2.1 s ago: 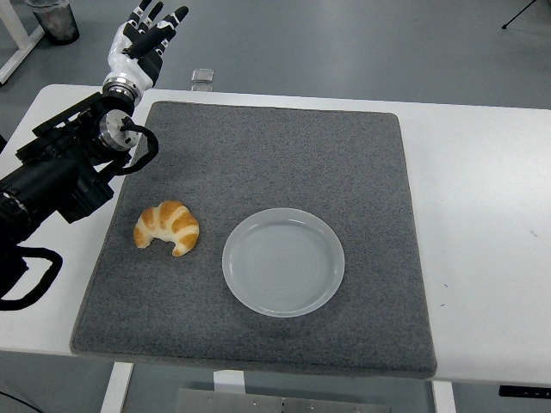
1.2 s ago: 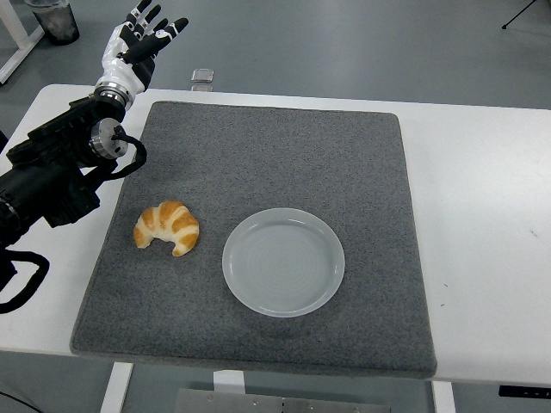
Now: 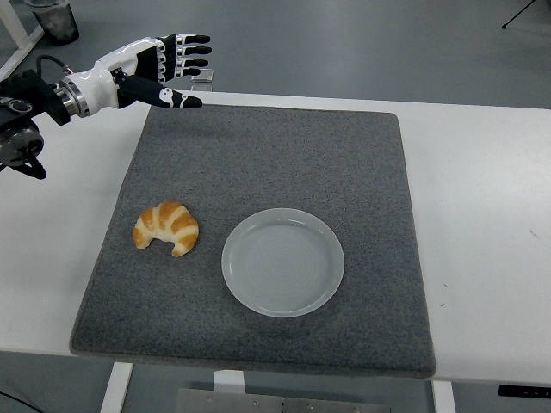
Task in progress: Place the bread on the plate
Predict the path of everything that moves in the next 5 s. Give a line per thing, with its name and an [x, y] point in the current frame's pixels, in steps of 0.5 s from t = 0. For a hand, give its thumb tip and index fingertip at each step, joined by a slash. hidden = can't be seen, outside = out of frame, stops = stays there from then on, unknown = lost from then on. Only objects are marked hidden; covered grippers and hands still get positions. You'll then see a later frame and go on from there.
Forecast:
golden croissant: [167, 226] [167, 226] [167, 226] [167, 226] [167, 226] [167, 226] [167, 226] [167, 226] [167, 224] [168, 218] [170, 208]
black and white robot hand: [201, 103]/[209, 39] [170, 147]/[198, 76] [143, 182]/[181, 114] [127, 210]/[171, 146] [126, 223]/[174, 164] [124, 233]/[176, 177] [145, 248]/[196, 197] [156, 249]/[203, 203] [160, 243]/[201, 208] [164, 230]/[194, 209] [167, 220]/[196, 200]

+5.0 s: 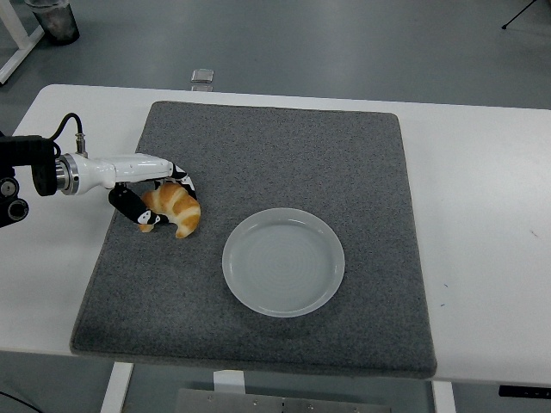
golden croissant: [170, 208] [170, 143] [187, 115] [244, 126] [280, 166] [290, 216] [282, 242] [279, 264] [275, 264] [274, 263] [277, 256]
black and white robot hand: [167, 220]/[196, 200] [167, 157]/[197, 131] [183, 131]/[218, 104] [239, 142]/[280, 115] [273, 180]/[316, 158] [283, 227]/[325, 213] [275, 250]/[315, 240] [273, 271]/[310, 263] [269, 271]/[307, 263] [268, 269]/[304, 260] [261, 273]/[325, 237]

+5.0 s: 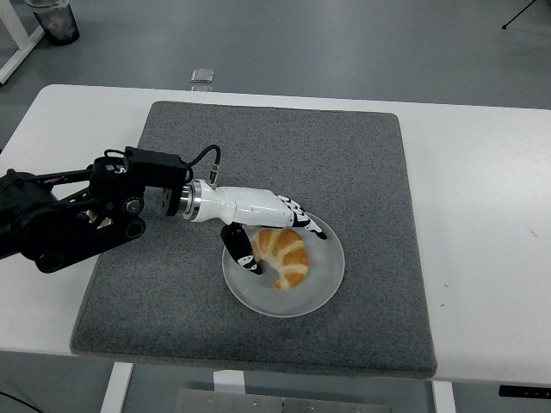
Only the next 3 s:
black and white robot hand: [261, 273]/[325, 237] [277, 259]/[345, 212] [307, 187]/[350, 109] [270, 71]/[265, 2] [226, 47]/[205, 11] [184, 51]/[160, 26] [174, 47]/[147, 28]

